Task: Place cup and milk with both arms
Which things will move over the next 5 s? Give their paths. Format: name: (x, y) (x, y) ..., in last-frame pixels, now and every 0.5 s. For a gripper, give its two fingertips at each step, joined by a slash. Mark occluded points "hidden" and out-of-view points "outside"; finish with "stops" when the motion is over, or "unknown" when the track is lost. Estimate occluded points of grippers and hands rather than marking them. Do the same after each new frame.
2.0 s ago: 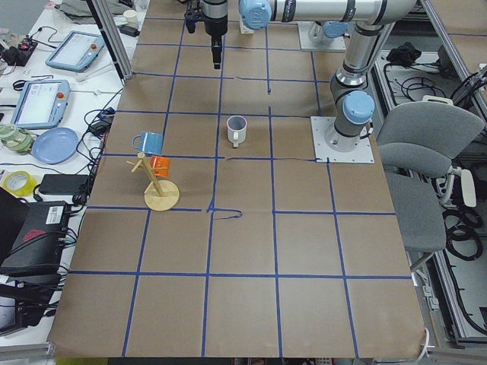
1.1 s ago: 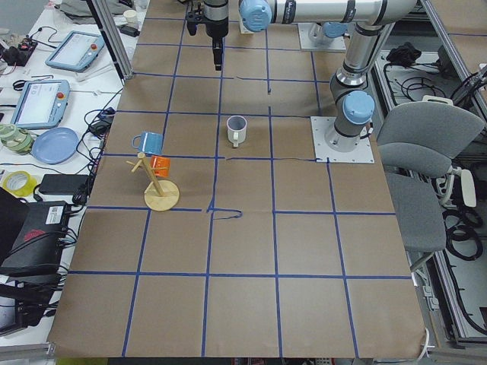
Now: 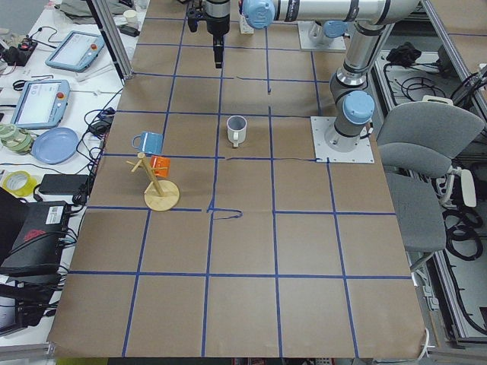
robot's left gripper: (219, 69)/(219, 53) (220, 69)/(219, 53) (221, 71)/(220, 55) (221, 72)/(220, 56) (224, 87)/(222, 72) (229, 110)/(224, 96) (237, 125)/(230, 110) (245, 131)/(238, 117) (246, 135)/(240, 120) (247, 136)/(241, 124) (245, 132)/(243, 130)

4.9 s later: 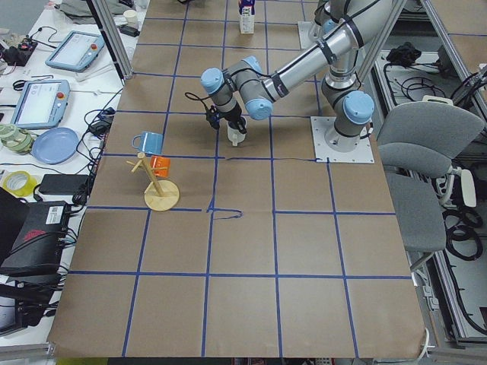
white mug: (237, 130) (224, 121) (214, 110) (210, 95) (205, 80) (203, 69) (210, 69) stops
robot's left gripper: (245, 133)/(243, 129) (235, 126)/(235, 125) (218, 110)/(217, 109) (206, 87)/(206, 86) (204, 71)/(203, 71) (211, 67)/(210, 67) (217, 68)/(217, 67) (221, 68)/(213, 63) (211, 69)/(199, 57) (197, 78)/(190, 63) (198, 77)/(192, 61)
robot's right gripper: outside outside outside outside outside outside outside (248, 2)/outside (249, 3)/outside (247, 1)/outside outside

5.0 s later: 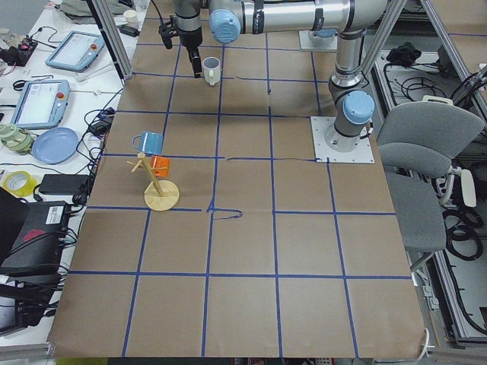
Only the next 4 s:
robot's left gripper: (198, 78)/(193, 61) (202, 78)/(200, 62) (207, 82)/(206, 66) (209, 83)/(208, 67) (211, 82)/(210, 66) (213, 76)/(212, 60) (218, 73)/(218, 56) stops
robot's right gripper: outside (212, 14)/(213, 10) (213, 34)/(214, 29) (212, 40)/(213, 36) (211, 40)/(213, 33) (211, 12)/(213, 2) outside outside outside

